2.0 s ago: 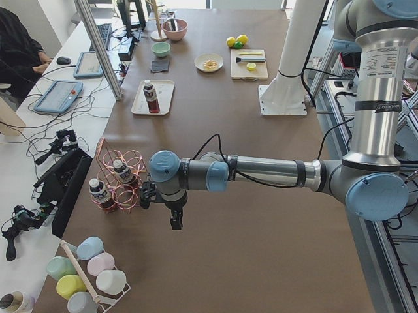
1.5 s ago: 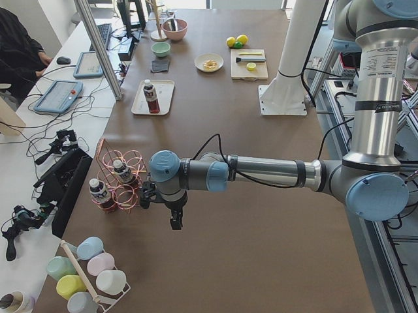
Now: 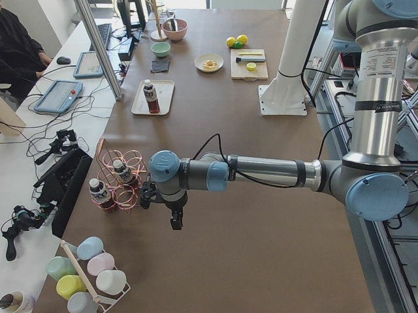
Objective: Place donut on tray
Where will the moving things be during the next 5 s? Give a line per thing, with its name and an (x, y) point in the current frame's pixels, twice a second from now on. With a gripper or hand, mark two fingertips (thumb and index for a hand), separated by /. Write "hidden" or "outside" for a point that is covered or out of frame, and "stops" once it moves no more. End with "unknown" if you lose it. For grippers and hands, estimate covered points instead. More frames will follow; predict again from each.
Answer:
right gripper: outside outside outside outside outside outside outside outside (201, 10)/(201, 8) (203, 22)/(204, 19) (206, 34)/(207, 30)

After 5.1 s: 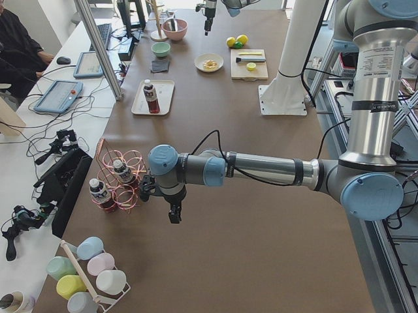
cream round plate: (209, 63) (209, 63) (209, 63) (209, 63) (209, 62) (207, 61) (204, 61) (192, 60) (181, 59) (169, 61) (158, 72)
golden glazed donut: (210, 64) (210, 64) (210, 64) (210, 64) (209, 64) (208, 63) (205, 63) (193, 62) (181, 61) (169, 63) (157, 75)
right gripper: (206, 35)/(207, 32) (208, 44)/(208, 41) (209, 54)/(210, 50) (210, 55)/(210, 53) (210, 56)/(210, 54) (210, 54)/(210, 52) (208, 52)/(208, 50) (198, 52)/(199, 51) (188, 53)/(189, 51) (178, 55)/(179, 54) (169, 67)/(170, 65)
hand on the left: (42, 72)/(41, 75) (43, 72)/(41, 75) (43, 72)/(41, 75) (43, 72)/(41, 75) (43, 72)/(41, 74) (40, 69)/(42, 72) (39, 66)/(43, 70) (43, 64)/(44, 69) (47, 63)/(46, 67) (50, 61)/(48, 66) (50, 61)/(48, 65)

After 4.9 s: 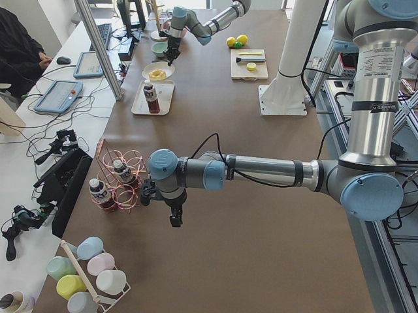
cream round plate: (158, 71) (157, 78) (156, 86) (156, 88) stops
golden glazed donut: (157, 74) (157, 82) (156, 89) (156, 91) stops
right gripper: (169, 66)/(170, 65) (168, 73)/(170, 71) (167, 79)/(169, 78) (164, 78)/(170, 77) (160, 76)/(171, 74) (167, 60)/(178, 59) (177, 42)/(186, 40) (185, 26)/(190, 24) (193, 10)/(195, 8) outside outside
hand on the left: (50, 61)/(48, 65) (50, 61)/(48, 65) (50, 61)/(48, 65) (50, 61)/(48, 65) (50, 61)/(48, 66) (50, 61)/(48, 66) (50, 62)/(48, 66) (50, 62)/(48, 67) (49, 63)/(47, 67) (42, 70)/(41, 75) (32, 79)/(33, 85)

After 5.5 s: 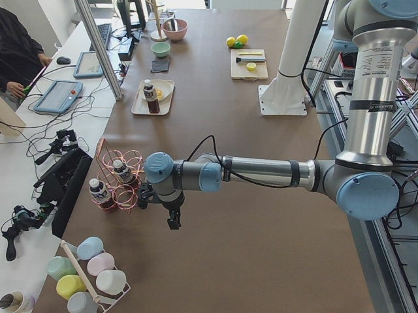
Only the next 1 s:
thin stick with green handle: (42, 70) (41, 64) (41, 57)
hand on the left: (23, 87)/(25, 94) (23, 77)/(26, 84) (23, 67)/(26, 75)
hand on the right: (44, 65)/(50, 63) (47, 58)/(55, 55) (50, 52)/(59, 47)

